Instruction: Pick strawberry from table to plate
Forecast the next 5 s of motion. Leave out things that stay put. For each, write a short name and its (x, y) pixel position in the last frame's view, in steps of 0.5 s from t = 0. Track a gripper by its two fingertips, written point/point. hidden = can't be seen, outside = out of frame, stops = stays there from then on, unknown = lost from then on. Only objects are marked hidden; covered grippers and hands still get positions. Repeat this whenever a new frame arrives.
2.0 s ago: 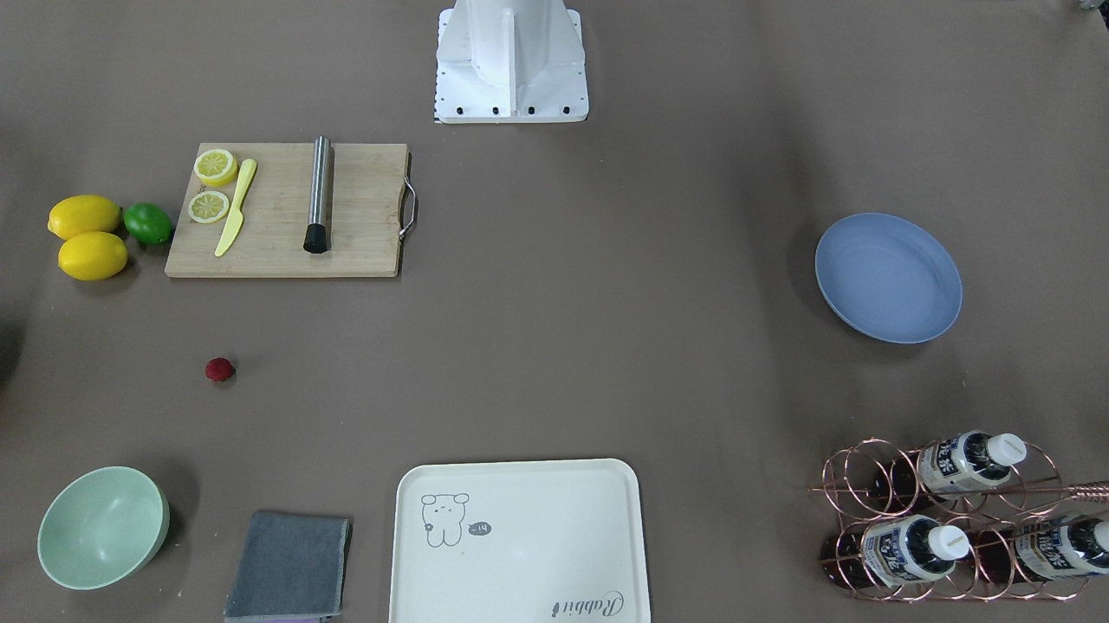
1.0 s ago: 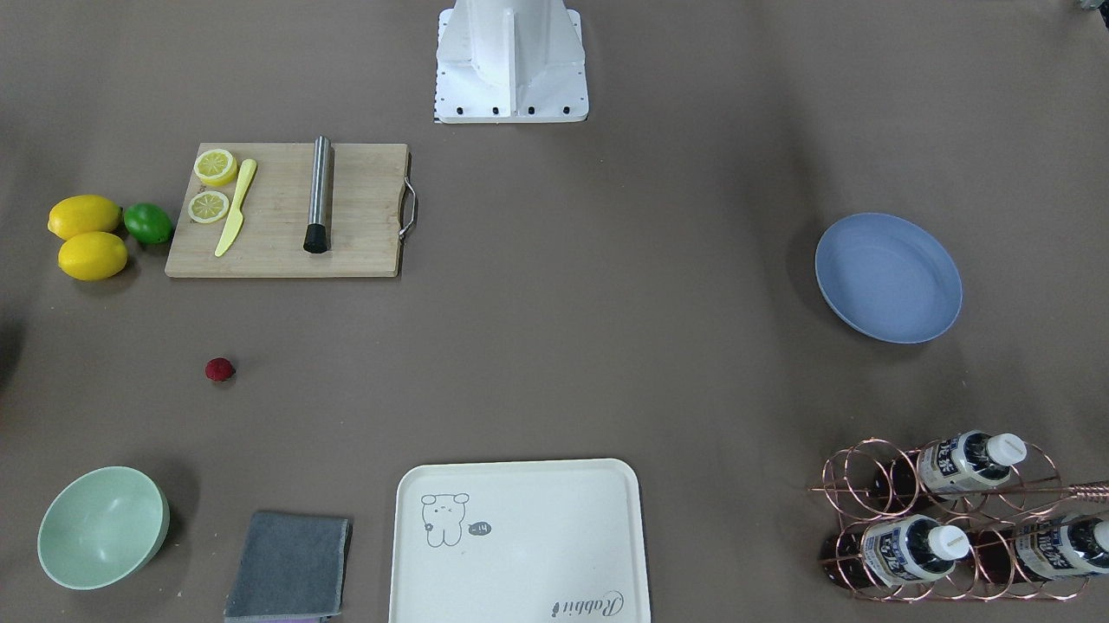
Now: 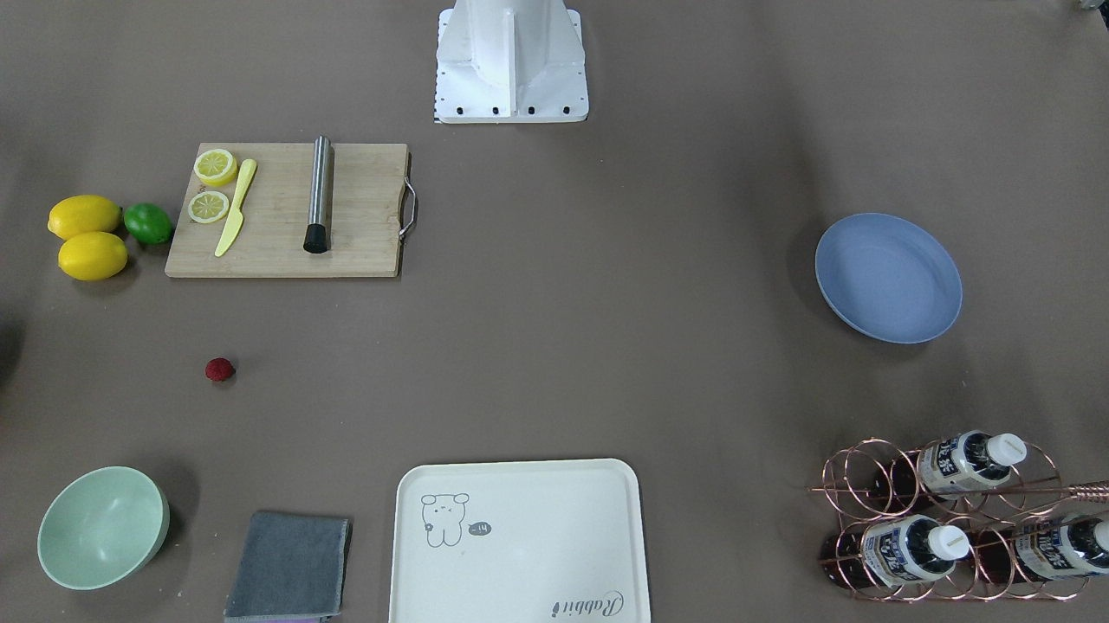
blue plate: (889, 277) (889, 277) (889, 277) (889, 277) (889, 277) (889, 277) (889, 277) (887, 277) (878, 275) (869, 274) (855, 275)
robot's left gripper: outside outside outside outside outside outside outside/(1091, 257) (1036, 291)/(985, 279) (977, 298)/(932, 286) (930, 288)/(925, 287) (924, 280)/(922, 279)

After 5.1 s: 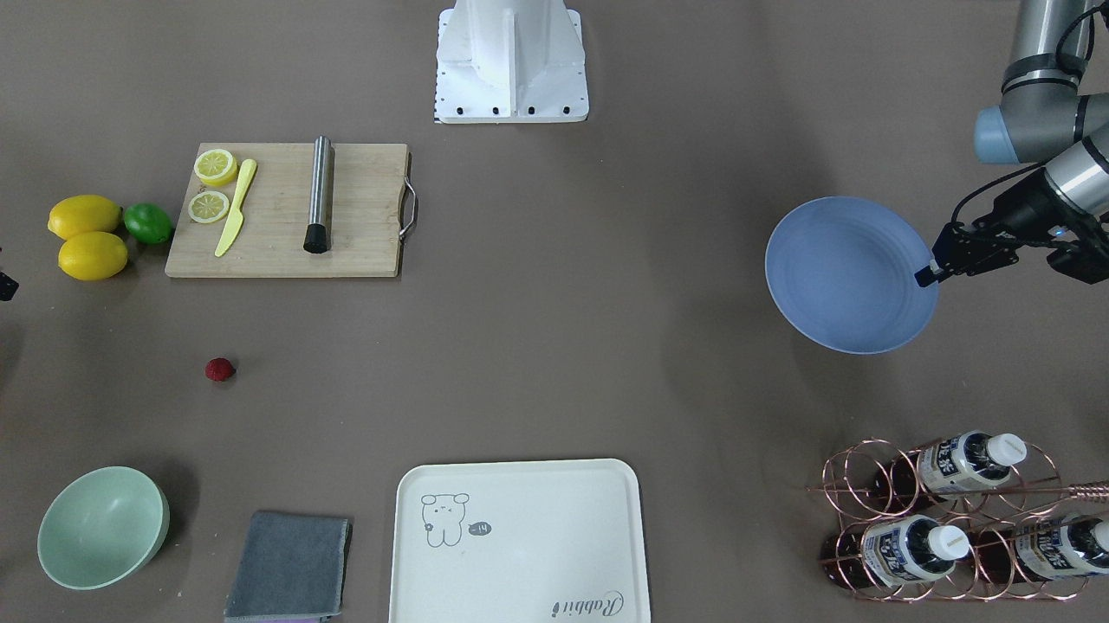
blue plate: (853, 275) (720, 269) (587, 263) (523, 251) (487, 237) (490, 244) (493, 251) stops
red strawberry: (220, 369) (220, 369) (220, 369) (220, 369) (220, 369) (220, 369) (220, 369) (220, 369) (220, 369) (223, 367) (245, 356)
robot's left gripper: (920, 283)/(918, 282) (791, 303)/(789, 303) (651, 268)/(649, 268) (572, 235)/(569, 235) (558, 232)/(555, 232) (562, 235)/(559, 235) (587, 245)/(552, 243) (608, 248)/(559, 246) (619, 253)/(570, 251) (642, 269)/(588, 262) (684, 289)/(629, 283)
robot's right gripper: (11, 293)/outside (122, 314)/(50, 320) (158, 332)/(86, 334) (162, 338)/(92, 338) (189, 340)/(120, 339) (221, 346)/(154, 345) (232, 351)/(167, 351) (240, 361)/(175, 361) (242, 367)/(186, 367) (231, 377)/(208, 378) (260, 356)/(237, 357)

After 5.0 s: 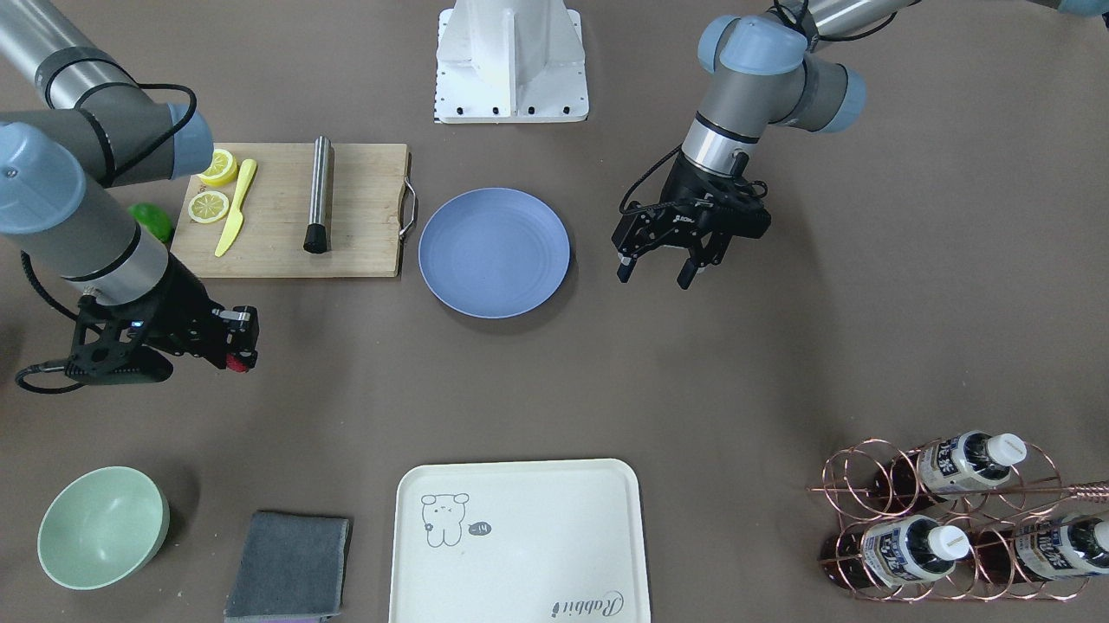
red strawberry: (237, 360) (331, 308) (424, 255) (476, 230) (480, 237) (483, 244) stops
robot's left gripper: (680, 287)/(624, 281) (763, 307)/(704, 298) (858, 308)/(800, 297) (959, 313)/(899, 299) (1038, 312)/(972, 297) (1051, 311)/(984, 297) outside/(1052, 287) outside outside outside outside
robot's right gripper: (252, 361)/(229, 362) (371, 297)/(348, 298) (471, 242)/(449, 242) (493, 238)/(473, 239) (501, 250)/(479, 252) (512, 241)/(452, 243) (420, 237)/(349, 235) (152, 260)/(65, 266) outside outside outside

